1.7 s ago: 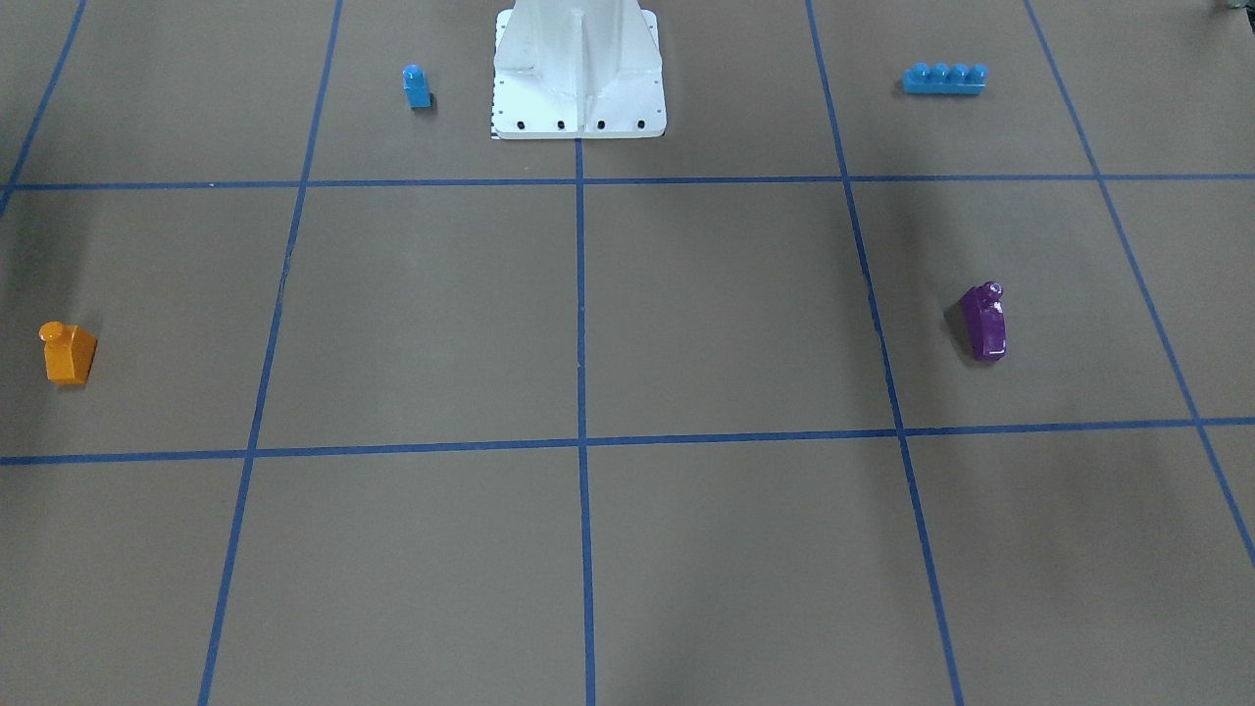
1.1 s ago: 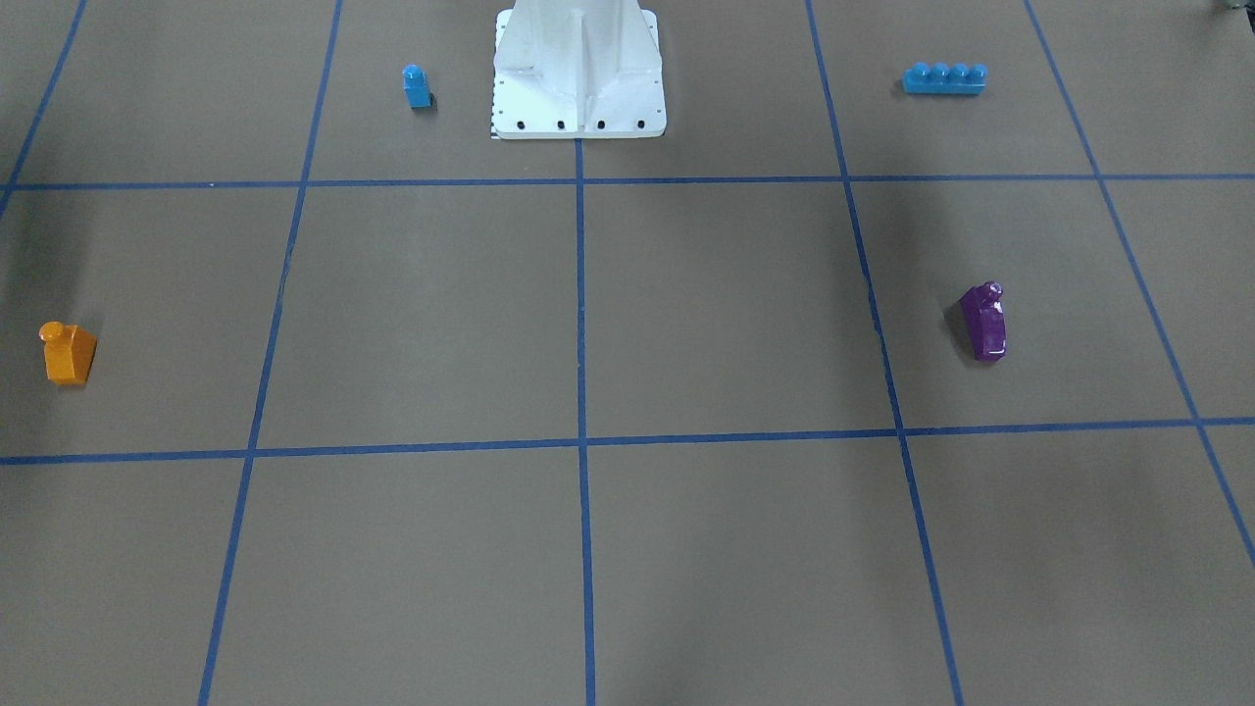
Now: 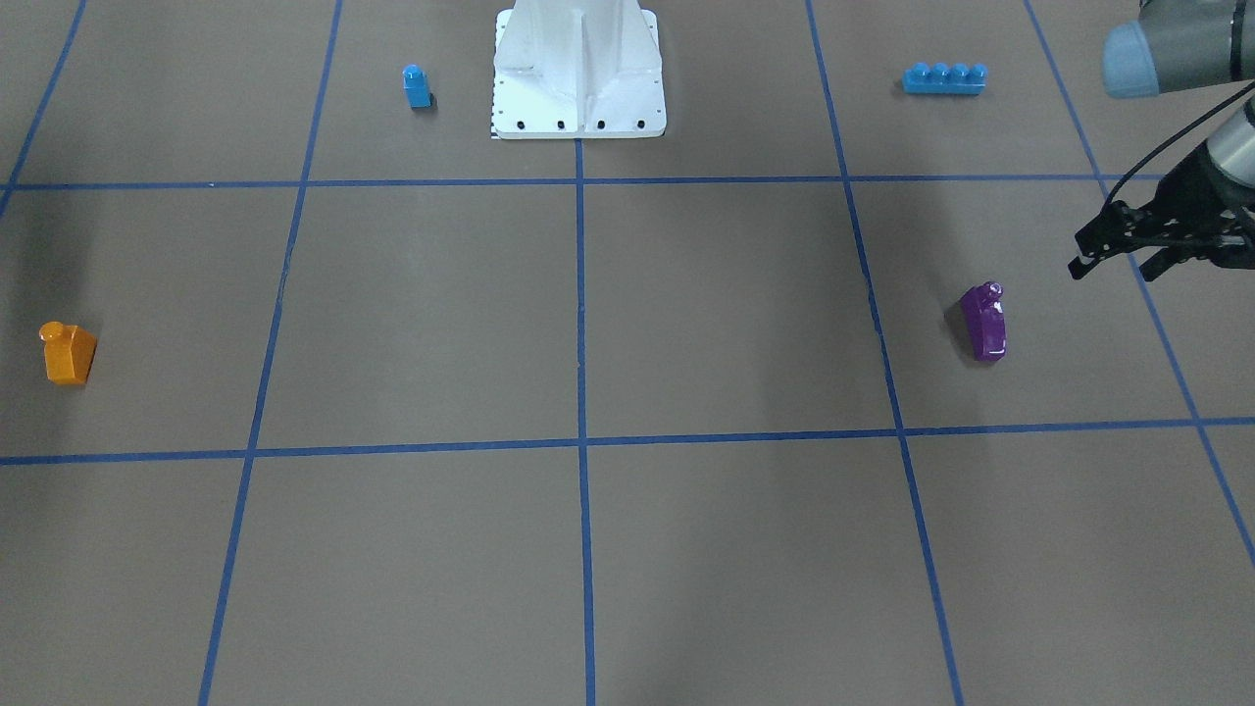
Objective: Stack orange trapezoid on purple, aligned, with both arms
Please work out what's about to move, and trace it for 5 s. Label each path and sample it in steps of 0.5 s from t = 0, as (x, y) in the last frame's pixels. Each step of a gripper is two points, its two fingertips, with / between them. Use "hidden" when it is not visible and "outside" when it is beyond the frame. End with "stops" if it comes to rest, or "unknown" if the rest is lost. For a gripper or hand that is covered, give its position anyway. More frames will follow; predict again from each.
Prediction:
purple trapezoid block: (984, 322) (984, 322) (984, 322) (981, 322) (909, 322) (778, 328) (614, 364) (571, 385) (572, 389) (578, 390) (585, 393)
robot's left gripper: (1137, 280)/(1070, 277) (1023, 292)/(961, 293) (1007, 310)/(948, 311) (987, 314)/(962, 314) (945, 304)/(921, 301) (792, 320)/(766, 311) (626, 350)/(601, 338) (592, 382)/(570, 367) (593, 382)/(573, 367) (599, 383)/(579, 368) (614, 393)/(569, 362)

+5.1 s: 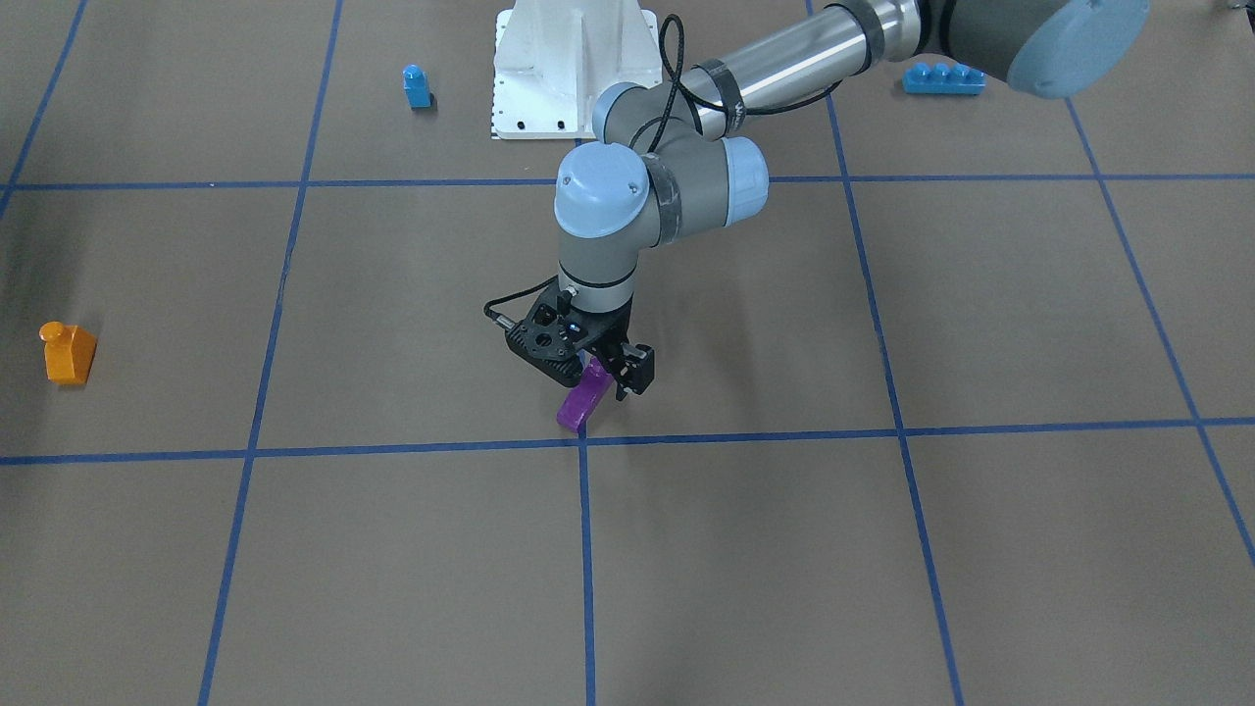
orange trapezoid block: (69, 355) (69, 355) (69, 355) (69, 355) (70, 362) (72, 375) (83, 386) (273, 371) (463, 356) (562, 352) (567, 358)
robot's left gripper: (616, 395)/(565, 360) (620, 401)/(560, 363) (628, 405)/(566, 367) (629, 405)/(567, 366) (630, 405)/(568, 366) (633, 406)/(571, 367) (709, 411)/(642, 371) (904, 403)/(833, 362) (1138, 372)/(1055, 344) outside/(1206, 311) outside/(1218, 309)
robot's right gripper: outside outside (73, 340)/(3, 341) (107, 337)/(39, 339) (98, 342)/(53, 342) (94, 345)/(69, 346) (112, 375)/(85, 373) (343, 358)/(313, 351) (545, 335)/(518, 324) (596, 357)/(573, 341) (598, 362)/(577, 346)

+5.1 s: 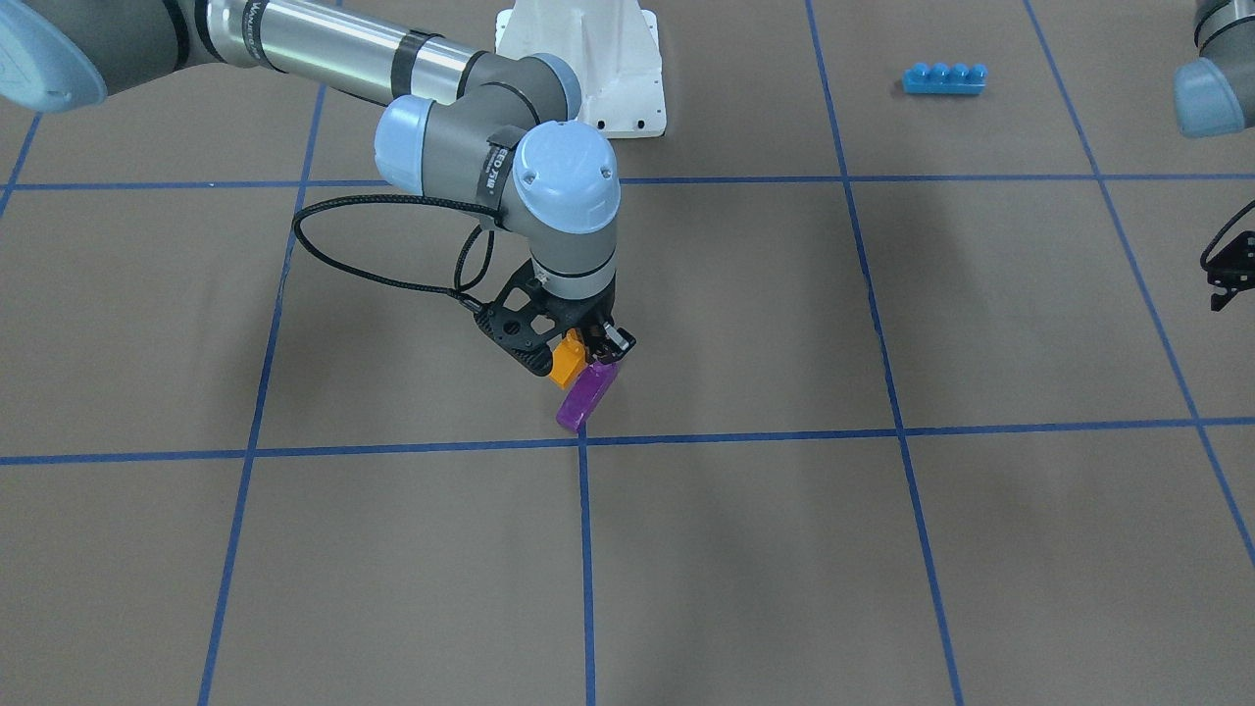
orange trapezoid block: (569, 359) (576, 359) (581, 359) (583, 361) (585, 363) stops
robot's right gripper: (599, 364)/(579, 347) (607, 365)/(587, 348) (609, 364)/(589, 348) (613, 367)/(593, 351) (615, 368)/(595, 352) (616, 371)/(595, 355) (619, 375)/(598, 359) (646, 382)/(592, 347) (571, 388)/(495, 352) (250, 409)/(153, 390) outside

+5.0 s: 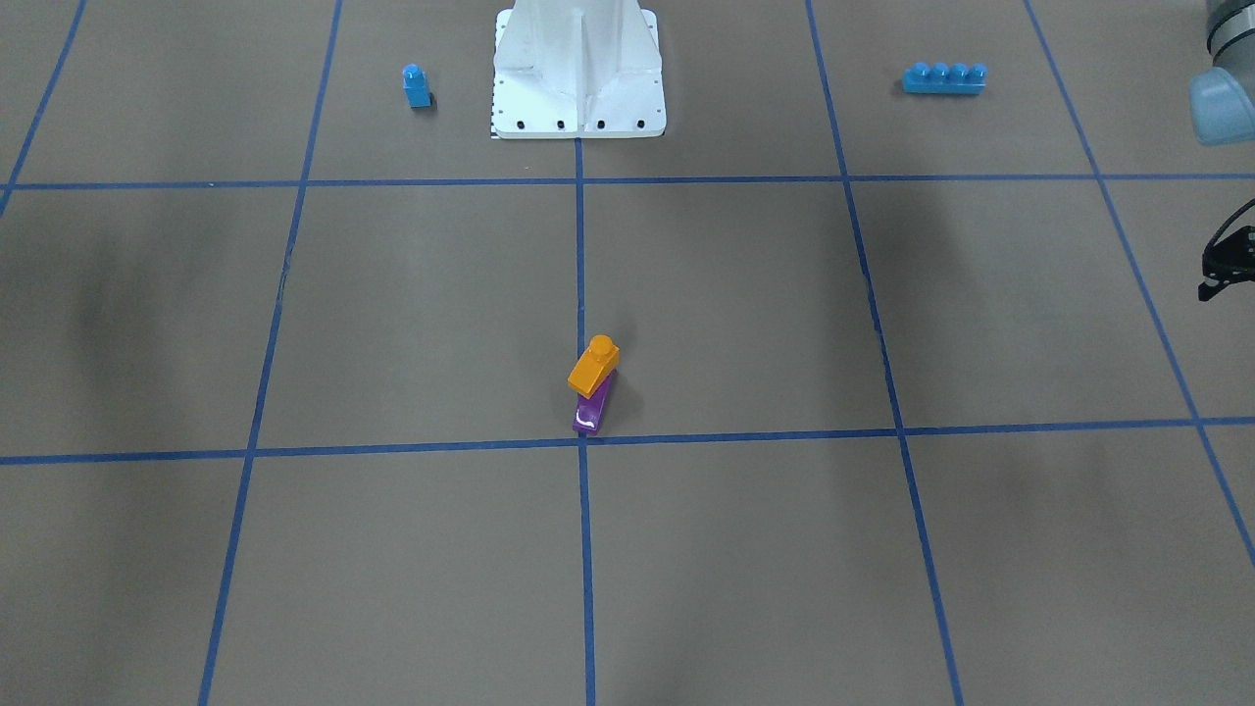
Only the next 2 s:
robot's left gripper: outside/(1204, 299) outside/(1211, 294) outside/(1240, 282) outside outside

